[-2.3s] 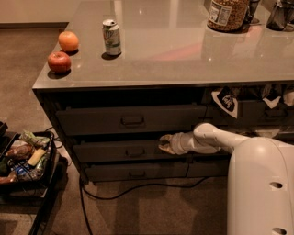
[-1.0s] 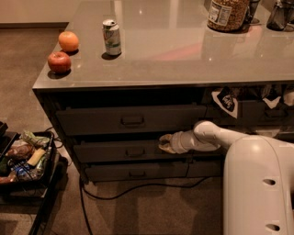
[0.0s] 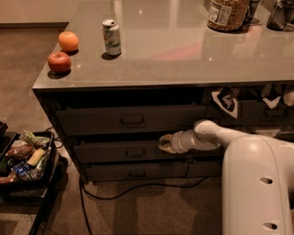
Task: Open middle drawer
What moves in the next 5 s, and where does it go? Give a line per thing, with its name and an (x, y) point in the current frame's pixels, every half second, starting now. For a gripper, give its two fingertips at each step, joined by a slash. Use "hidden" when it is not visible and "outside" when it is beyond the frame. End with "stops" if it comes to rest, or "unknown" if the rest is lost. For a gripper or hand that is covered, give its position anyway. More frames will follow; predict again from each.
dark gray drawer: (134, 150) (134, 151) (134, 151) (134, 152) (134, 152) (134, 153) (133, 154) (133, 154) (134, 155) stops
robot gripper: (159, 140)/(159, 145) (160, 141)/(159, 148) (160, 142)/(159, 148) (159, 142)/(158, 149) (159, 143)/(159, 150) (159, 144)/(159, 151) (158, 145)/(158, 153) (158, 147)/(158, 155) (158, 148)/(158, 156) (158, 151)/(157, 158) (158, 152)/(157, 160)

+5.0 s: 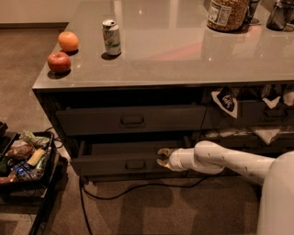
robot gripper: (158, 152)/(157, 160) (158, 157)/(157, 165) (158, 158)/(156, 167) (157, 162)/(156, 171) (157, 162)/(156, 171) (157, 162)/(155, 171) (157, 162)/(154, 181) (162, 151)/(156, 194) (162, 151)/(156, 195) (161, 153)/(156, 195) (161, 156)/(156, 195)

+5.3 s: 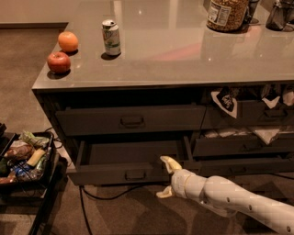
robot gripper: (161, 157)/(157, 195) (158, 168)/(156, 182) (157, 174)/(157, 176) (157, 167)/(157, 170) (157, 161)/(157, 163) (158, 154)/(158, 157) (159, 151)/(158, 154) (159, 150)/(158, 153) (160, 148)/(159, 151) (161, 145)/(161, 148) (162, 145)/(161, 148)

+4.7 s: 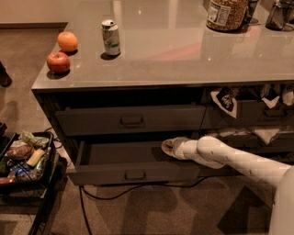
robot gripper: (162, 145)/(161, 147) (162, 146)/(162, 148) (162, 148)/(162, 151) (159, 153)/(159, 155) (157, 157)/(157, 160) (157, 159)/(157, 162) (159, 158)/(158, 161) (159, 151)/(158, 154) (161, 144)/(160, 147) (164, 139)/(163, 142) (170, 140)/(170, 143)

